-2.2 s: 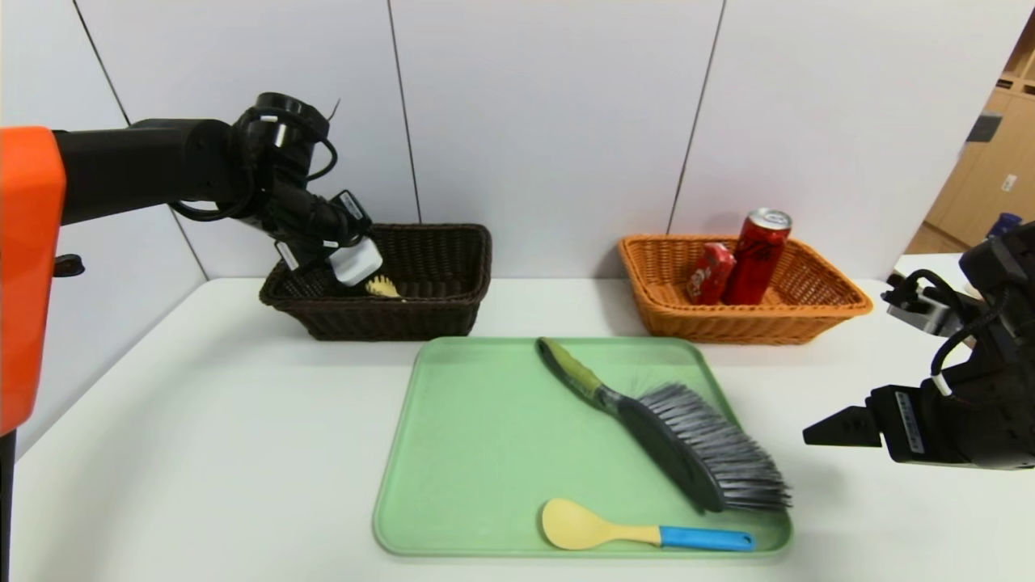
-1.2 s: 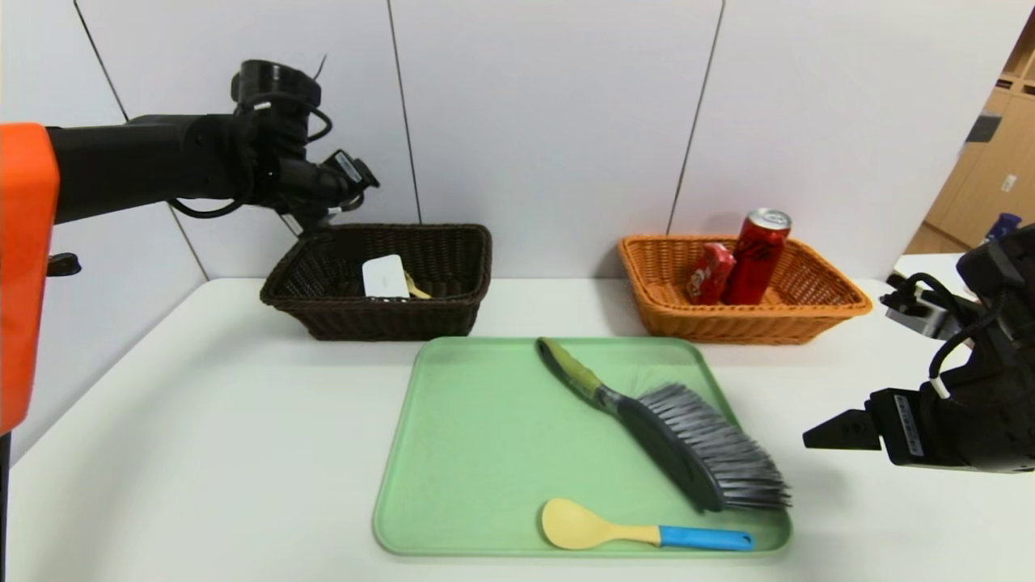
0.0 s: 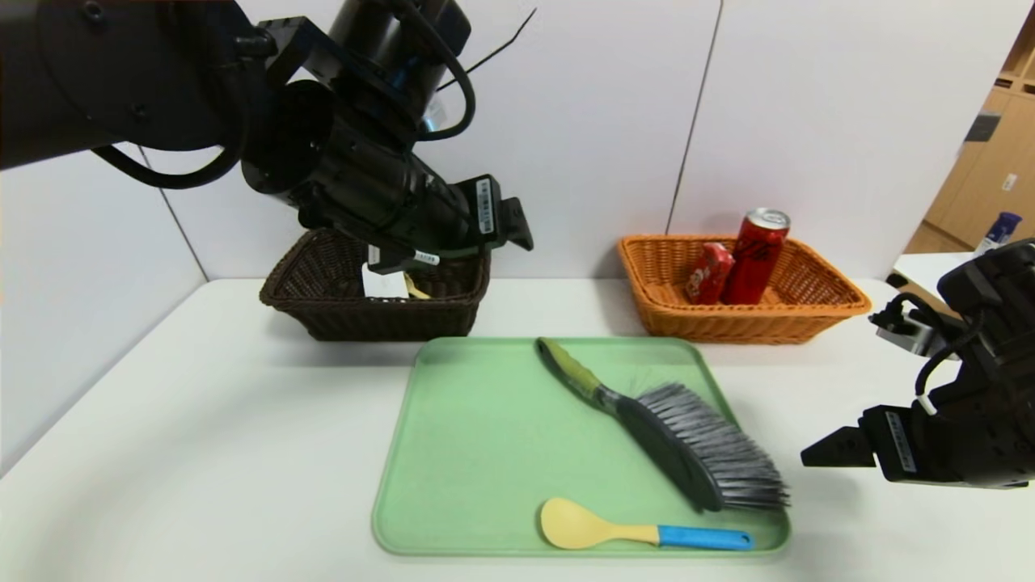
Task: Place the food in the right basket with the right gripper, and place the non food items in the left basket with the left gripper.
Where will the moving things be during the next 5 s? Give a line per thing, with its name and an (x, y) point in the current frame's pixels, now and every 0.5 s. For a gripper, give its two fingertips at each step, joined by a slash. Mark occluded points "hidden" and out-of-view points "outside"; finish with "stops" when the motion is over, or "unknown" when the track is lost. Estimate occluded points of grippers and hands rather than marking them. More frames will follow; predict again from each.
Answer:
robot's left gripper: (436, 261)/(524, 241) (495, 312)/(589, 299) (532, 353)/(627, 351) (588, 349)/(674, 392) (578, 428)/(631, 519) (591, 421)/(636, 510) (595, 417)/(628, 509) (611, 436)/(646, 532) (614, 434)/(649, 528) (609, 441)/(642, 536) (590, 448)/(622, 543)
robot's right gripper: (813, 462)/(904, 466) (809, 441)/(898, 447) (807, 421)/(895, 426) (807, 420)/(895, 425) (814, 420)/(903, 426) (819, 429)/(908, 435) (820, 445)/(910, 451) stops

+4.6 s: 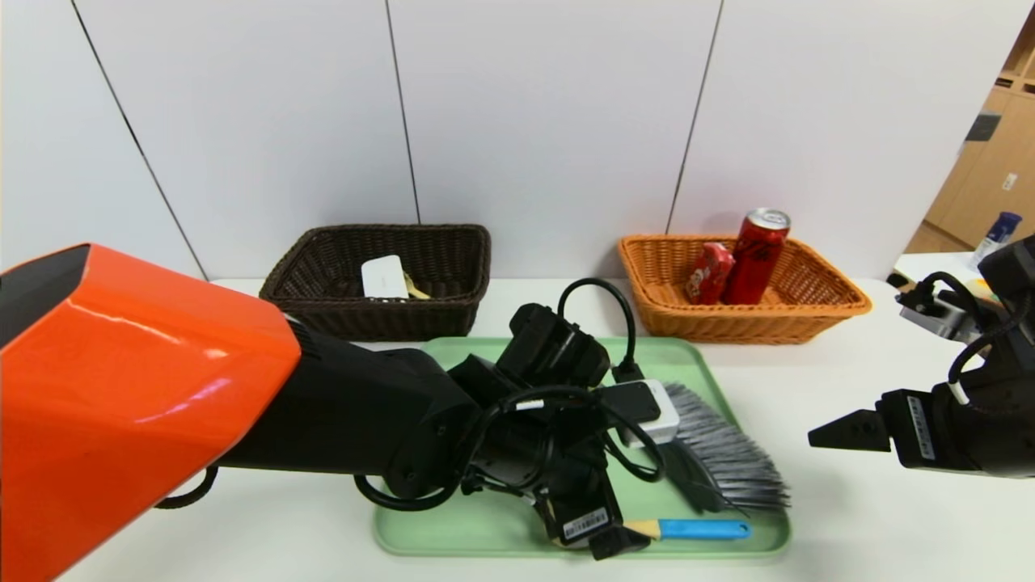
robot's left gripper: (604, 444)/(637, 539) (588, 450)/(621, 545) (617, 460)/(653, 565) (633, 439)/(680, 545) (643, 436)/(700, 543) (639, 443)/(694, 546) (633, 447)/(688, 547) (629, 444)/(681, 540) (618, 442)/(668, 532) (610, 438)/(658, 524) (606, 434)/(655, 520)
robot's right gripper: (822, 443)/(912, 450) (824, 444)/(914, 450) (825, 448)/(916, 454) (826, 455)/(917, 460) (825, 456)/(916, 461) (827, 456)/(919, 462) (828, 462)/(920, 467) (829, 464)/(920, 469) (828, 465)/(919, 470) (828, 469)/(920, 473) (828, 475)/(919, 478)

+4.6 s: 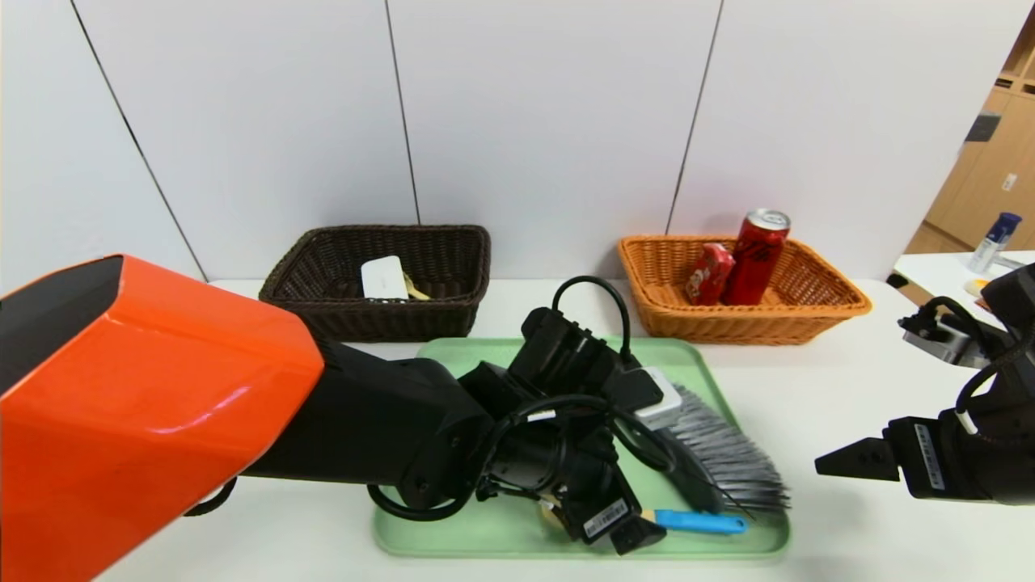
yellow spoon with blue handle: (631, 516) (631, 513) (632, 511) (632, 509) (632, 507) (604, 506) (568, 509) (525, 460) (469, 352) (412, 243) (398, 227)
robot's left gripper: (606, 434)/(654, 519) (611, 437)/(660, 524) (622, 439)/(672, 530) (615, 443)/(664, 532) (617, 453)/(657, 529) (625, 497)/(629, 505) (605, 518)/(607, 523) (616, 431)/(620, 434) (525, 241)/(529, 239) (404, 191)/(407, 188) (380, 231)/(382, 229)

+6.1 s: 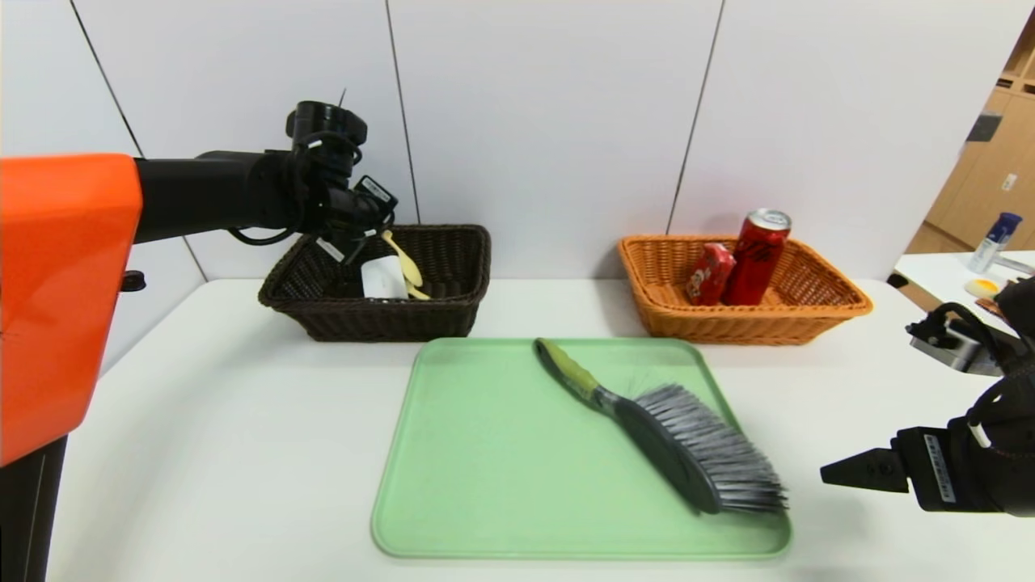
yellow spoon with blue handle: (390, 243) (405, 261) (419, 280) (425, 288) (425, 288) hidden hidden hidden hidden hidden hidden
robot's left gripper: (375, 227)/(377, 224) (373, 240)/(379, 234) (362, 234)/(389, 202) (387, 226)/(441, 186) (494, 278)/(581, 256) (576, 317)/(663, 289) (570, 384)/(645, 344) (564, 393)/(635, 358) (568, 388)/(636, 352) (559, 396)/(631, 365) (531, 372)/(605, 344)
robot's right gripper: (835, 479)/(926, 480) (835, 483)/(927, 483) (836, 485)/(928, 486) (834, 480)/(925, 481) (830, 473)/(919, 474) (831, 484)/(920, 483) (834, 503)/(921, 499) (829, 499)/(915, 495) (828, 508)/(914, 502) (827, 503)/(912, 497) (784, 400)/(860, 392)

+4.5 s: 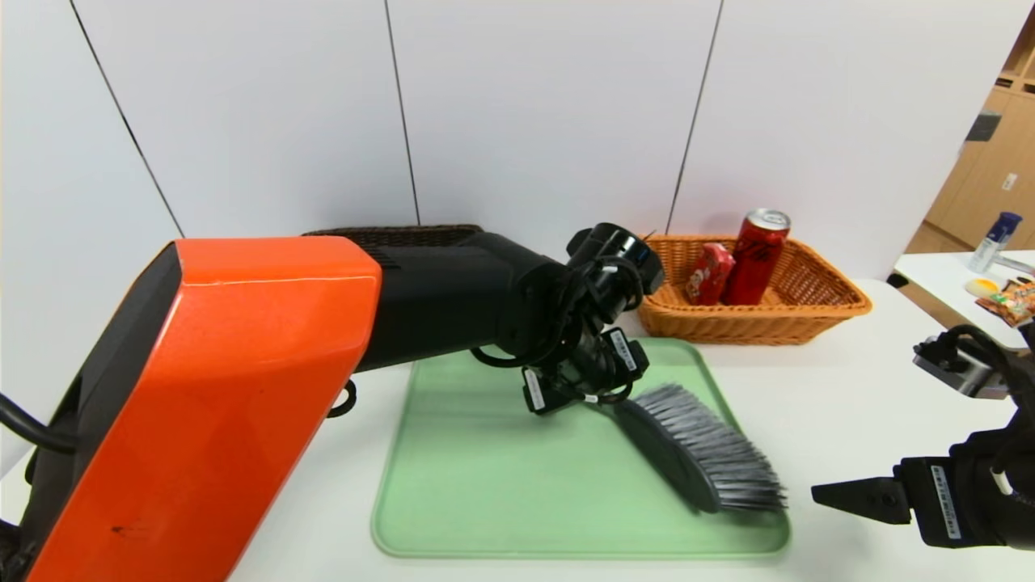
grey brush with green handle: (678, 435) (678, 435) (678, 435) (678, 435) (678, 435) (678, 435) (678, 435) (678, 435) (663, 453) (662, 453) (647, 420)
robot's left gripper: (558, 396)/(630, 366) (529, 368)/(603, 339) (371, 313)/(462, 289) (221, 357)/(331, 327) (139, 409)/(264, 373) (123, 437)/(249, 401) (126, 450)/(252, 416) stops
robot's right gripper: (826, 499)/(911, 493) (777, 396)/(853, 386) (660, 339)/(730, 326) (582, 321)/(652, 304) (562, 409)/(627, 372) (551, 419)/(614, 381) (545, 402)/(606, 368) (547, 395)/(599, 367) (567, 387)/(581, 379) (564, 384)/(579, 376) (566, 339)/(582, 333)

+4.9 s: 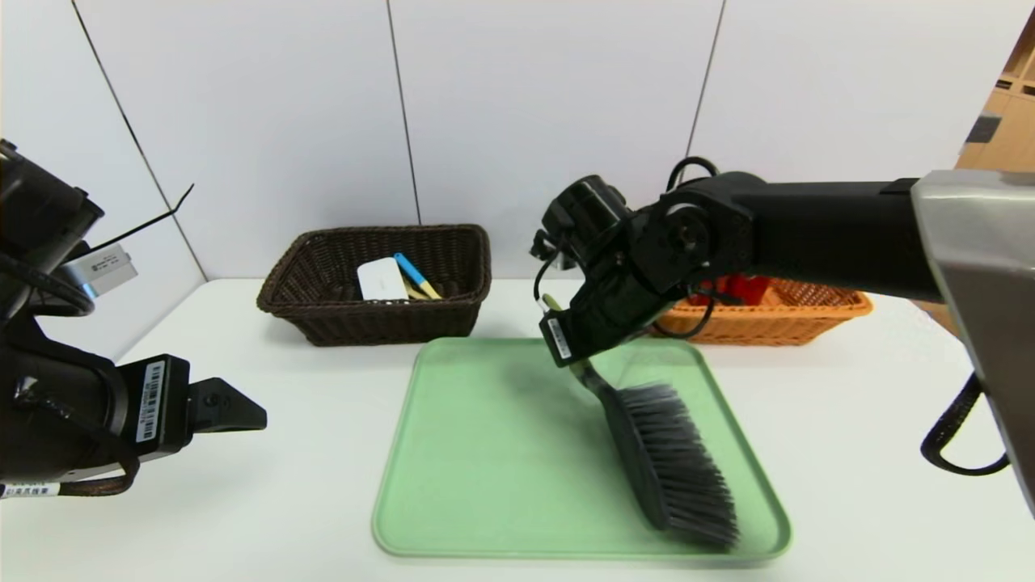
grey brush with green handle: (650, 436) (637, 371) (591, 260) (508, 117) (451, 119) (418, 184) (413, 212) (420, 222) (428, 237) (434, 242) (449, 255)
robot's left gripper: (126, 451)/(252, 416) (121, 452)/(248, 416) (96, 472)/(226, 435) (65, 508)/(197, 470) (10, 572)/(144, 538) (4, 572)/(136, 537) (13, 562)/(143, 526) (28, 559)/(154, 522) stops
robot's right gripper: (562, 354)/(578, 347) (583, 276)/(601, 272) (613, 136)/(633, 145) outside/(612, 14) (568, 42)/(565, 65) (498, 127)/(498, 145) (497, 164)/(497, 181) (507, 178)/(506, 194) (502, 188)/(502, 203) (504, 190)/(504, 205) (504, 188)/(506, 213)

